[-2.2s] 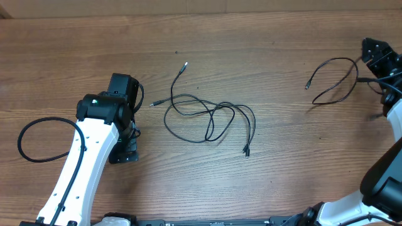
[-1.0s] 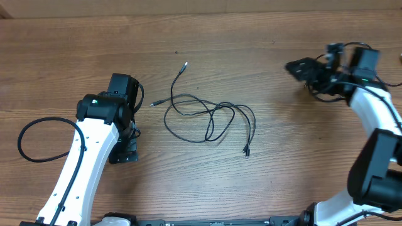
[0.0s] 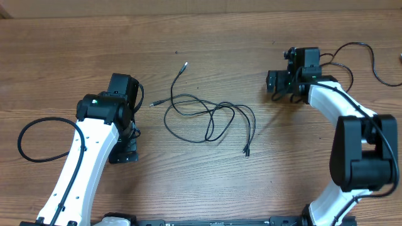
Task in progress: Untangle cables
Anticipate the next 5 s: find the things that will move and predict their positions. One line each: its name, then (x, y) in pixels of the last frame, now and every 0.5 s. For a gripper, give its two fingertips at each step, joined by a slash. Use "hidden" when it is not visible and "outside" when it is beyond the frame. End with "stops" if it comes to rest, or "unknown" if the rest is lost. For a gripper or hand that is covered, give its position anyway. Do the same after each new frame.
black cable: (349, 72) (350, 71) (356, 69) (365, 69) stops
robot's right gripper: (269, 80)/(296, 80) (270, 86)/(297, 86) (290, 82)/(317, 85) (333, 86)/(360, 96) (351, 89)/(374, 104) (327, 72)/(341, 82) (302, 57)/(317, 58) (237, 112)/(260, 112) (219, 129)/(243, 127) (225, 127)/(234, 128) (228, 126)/(228, 126)

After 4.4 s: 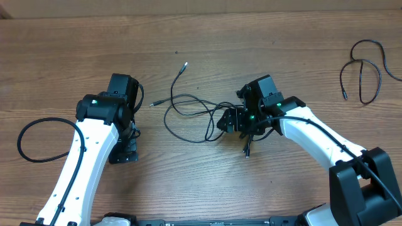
black cable: (212, 113) (211, 113) (217, 104) (236, 82) (274, 62) (339, 58) (398, 97) (389, 93) (381, 103) (372, 114) (368, 118)
robot's right gripper: (220, 126)/(238, 128) (228, 126)/(228, 126) (230, 122)/(230, 122) (244, 54)/(244, 54) (297, 24)/(297, 24) (394, 17)/(394, 17) outside outside outside outside (372, 46)/(392, 68)

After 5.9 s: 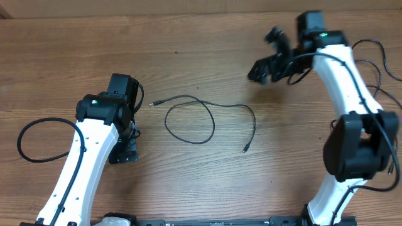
black cable: (203, 118) (203, 118) (203, 118) (203, 118) (203, 118) (204, 117) (206, 114) (216, 95) (245, 58) (302, 71) (359, 85)
robot's right gripper: (250, 77)/(271, 70) (219, 114)/(230, 95) (194, 120)/(200, 97) (183, 118)/(188, 97) (182, 117)/(186, 99) (186, 105)/(186, 105) (201, 98)/(201, 98) (219, 60)/(219, 60) (301, 28)/(301, 28) (400, 42)/(400, 42) outside

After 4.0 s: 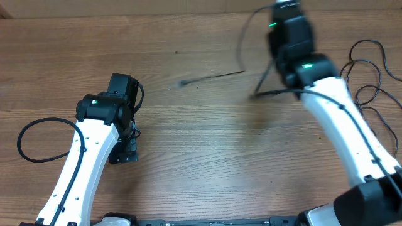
black cable: (245, 58) (302, 71) (359, 85) (378, 92) (374, 90) stops
robot's right gripper: (301, 28)/(301, 28) (400, 42)/(400, 42) outside outside outside outside (323, 43)/(341, 66) (253, 63)/(279, 71) stops

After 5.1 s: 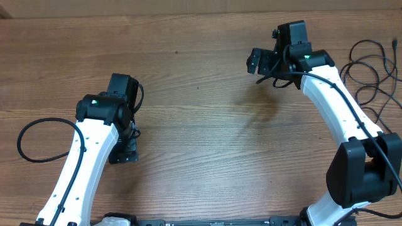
robot's left gripper: (127, 157)/(124, 125) (127, 157)/(124, 125) (127, 157)/(124, 125) (127, 157)/(124, 125) (124, 170)/(120, 136) (123, 120)/(132, 104) (111, 122)/(140, 114) (108, 135)/(139, 129) (109, 133)/(142, 131) stops

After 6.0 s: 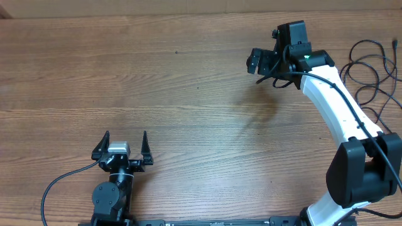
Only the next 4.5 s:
robot's right gripper: (250, 63)/(277, 69) (250, 63)/(277, 69) (247, 71)/(275, 75) (258, 93)/(286, 93) (273, 124)/(301, 123) (289, 125)/(318, 128) (292, 124)/(321, 127) stops

